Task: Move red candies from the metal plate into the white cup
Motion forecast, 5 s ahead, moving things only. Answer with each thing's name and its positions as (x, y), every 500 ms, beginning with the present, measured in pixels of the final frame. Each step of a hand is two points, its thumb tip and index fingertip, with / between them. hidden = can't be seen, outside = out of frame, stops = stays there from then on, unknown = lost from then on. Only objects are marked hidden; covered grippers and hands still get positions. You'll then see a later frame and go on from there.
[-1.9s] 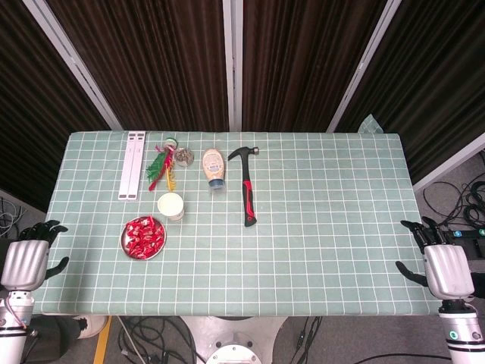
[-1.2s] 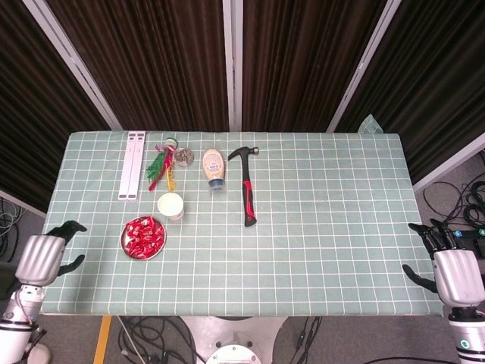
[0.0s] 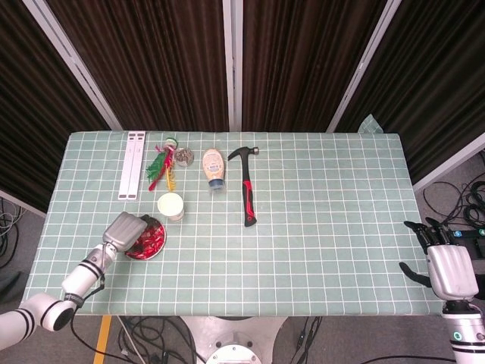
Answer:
red wrapped candy: (144, 234) (145, 236) (147, 225) (164, 203) (176, 209) (169, 210) stops
red wrapped candy: (138, 240) hidden (138, 240) (138, 240) (138, 240) (138, 240) (138, 240) (138, 240) (138, 240) (138, 238) (138, 228)
left robot hand: (142, 249)/(155, 227) (142, 244)/(150, 231) (147, 229)/(150, 222) (161, 209)/(164, 200) (171, 214)/(178, 198) (136, 232)/(145, 205) (129, 243)/(142, 221) (134, 244)/(147, 226) (135, 246)/(145, 232) (136, 243)/(141, 232) (137, 233)/(144, 222)

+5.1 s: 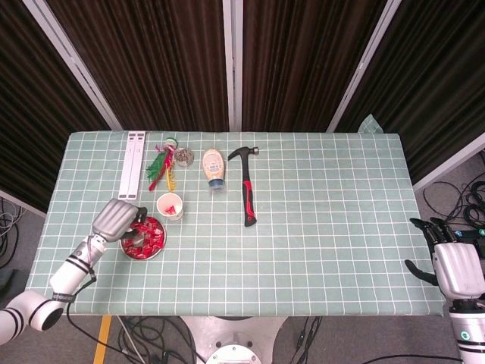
red wrapped candy: (138, 226) (163, 202) (171, 206) stops
left robot hand: (137, 231)/(144, 220) (161, 206)/(167, 195) (166, 210)/(175, 199) (167, 211)/(180, 195) (163, 199)/(174, 186) (136, 203)/(144, 182) (136, 247)/(145, 229) (157, 251)/(164, 237) (151, 250)/(161, 236) (146, 250)/(157, 236) (146, 248)/(153, 238)

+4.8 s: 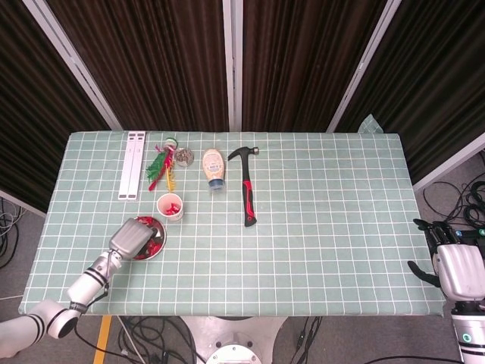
red wrapped candy: (150, 243) (147, 242) (154, 222) (165, 203) stops
left robot hand: (145, 249)/(155, 237) (147, 246)/(152, 238) (155, 227)/(158, 217) (167, 207)/(170, 198) (171, 205)/(174, 195) (168, 205)/(174, 196) (154, 207)/(160, 192) (130, 226)/(136, 201) (131, 246)/(141, 222) (140, 244)/(151, 223) (140, 242)/(148, 225)

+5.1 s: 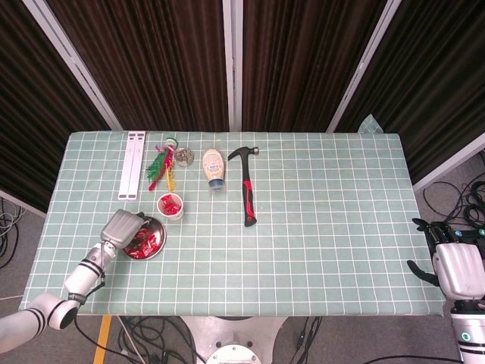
red wrapped candy: (143, 232) (140, 236) (142, 231) (165, 215) (174, 207) stops
left robot hand: (140, 241)/(147, 225) (139, 240)/(143, 231) (144, 235)/(147, 226) (166, 220)/(170, 211) (174, 212)/(179, 202) (171, 209)/(176, 199) (164, 205)/(171, 191) (132, 208)/(136, 186) (124, 250)/(132, 229) (136, 251)/(145, 231) (139, 249)/(145, 232)

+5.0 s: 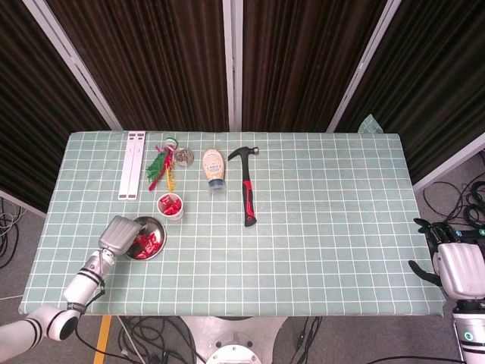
red wrapped candy: (141, 242) (141, 242) (144, 221) (167, 206) (174, 199) (169, 200) stops
left robot hand: (139, 249)/(145, 232) (139, 247)/(145, 236) (142, 227)/(148, 217) (168, 212)/(171, 202) (177, 204)/(177, 195) (172, 204)/(173, 194) (173, 203)/(178, 192) (155, 201)/(159, 186) (127, 236)/(130, 220) (122, 245)/(135, 227) (126, 243)/(137, 226)

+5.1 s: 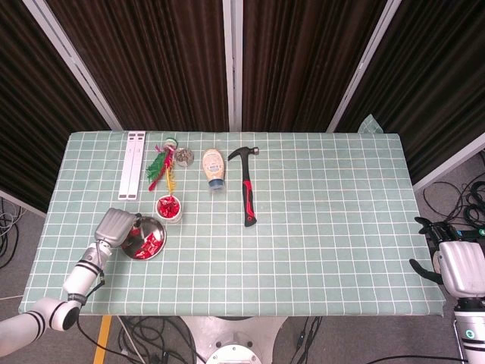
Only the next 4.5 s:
red wrapped candy: (134, 231) (133, 232) (133, 231) (133, 233) hidden (136, 223) (168, 214) (174, 211) stops
left robot hand: (127, 243)/(138, 226) (126, 243)/(135, 227) (127, 241)/(135, 226) (128, 242)/(136, 229) (130, 243)/(136, 232) (137, 230)/(142, 221) (168, 219)/(173, 211) (171, 217)/(176, 208) (132, 219)/(140, 199) (88, 224)/(89, 199)

